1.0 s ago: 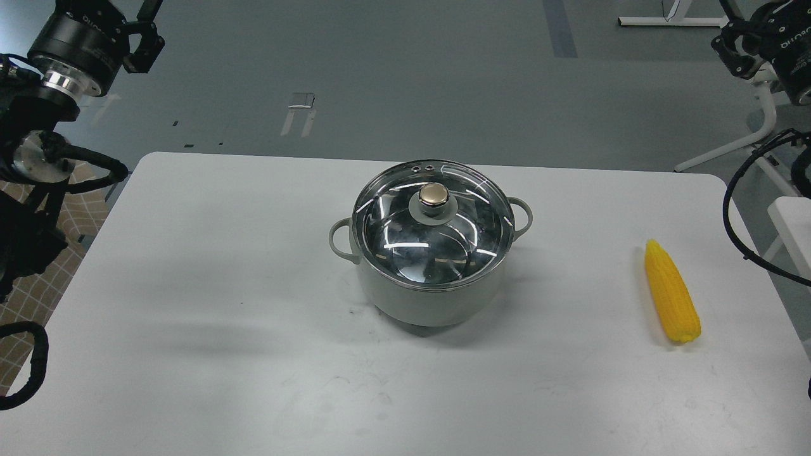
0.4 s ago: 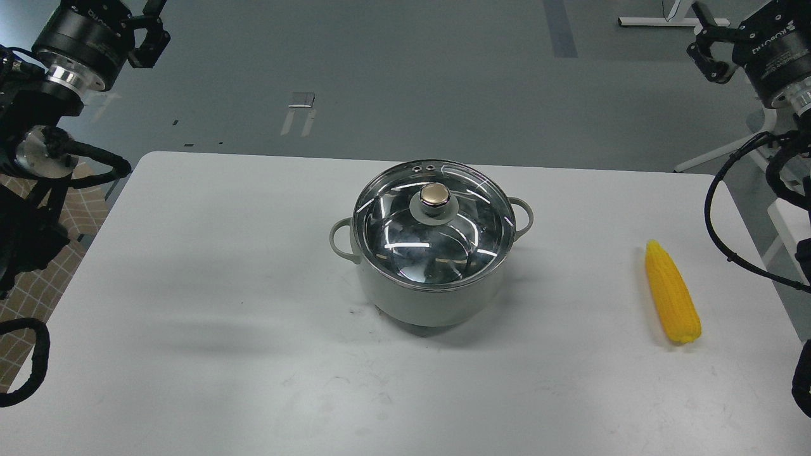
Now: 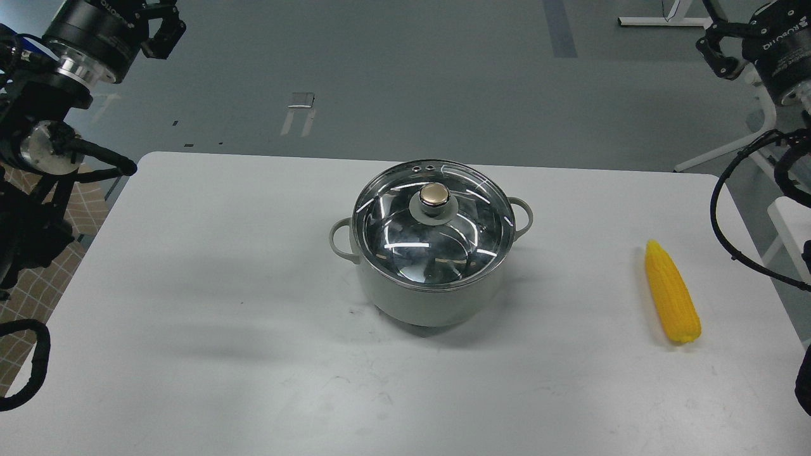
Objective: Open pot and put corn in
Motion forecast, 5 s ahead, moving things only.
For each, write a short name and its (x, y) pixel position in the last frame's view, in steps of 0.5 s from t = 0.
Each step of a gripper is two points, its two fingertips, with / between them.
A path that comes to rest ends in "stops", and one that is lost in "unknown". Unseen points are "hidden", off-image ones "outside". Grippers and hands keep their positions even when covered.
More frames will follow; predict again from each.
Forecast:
glass pot lid: (433, 223) (433, 223) (433, 223) (434, 223) (434, 223) (412, 201) (334, 138) (262, 168) (220, 231) (199, 272) (198, 273)
robot's left gripper: outside outside/(335, 5) (494, 182)/(469, 148) (469, 197)/(445, 167) (456, 209)/(437, 187) (457, 198)/(447, 188) (397, 117)/(387, 107) (206, 156)/(193, 150) (194, 221)/(182, 218) (202, 249)/(187, 246) (206, 235)/(168, 230)
robot's right gripper: outside outside/(734, 10) outside/(767, 22) outside/(785, 31) outside/(778, 35) outside/(776, 37) outside/(775, 42) outside/(771, 51) outside/(769, 56) outside/(765, 74) outside/(762, 78)

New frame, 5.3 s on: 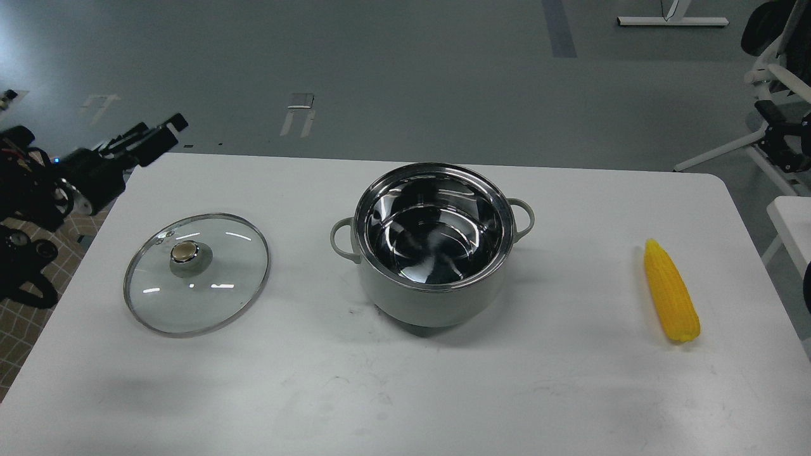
yellow corn cob: (672, 293) (672, 293) (672, 293) (672, 293) (681, 224) (567, 145) (452, 163) (435, 206) (438, 232) (440, 244) (440, 244)
robot's left gripper: (179, 114)/(147, 124) outside outside outside outside outside outside outside outside outside outside
robot's right gripper: outside/(764, 101) (753, 90)/(776, 127) (662, 222)/(710, 227) (641, 276)/(678, 278) (663, 265)/(663, 265) (601, 104)/(601, 104) (423, 166)/(423, 166) (412, 205)/(447, 189) (414, 209)/(457, 189) (458, 36)/(507, 37) outside

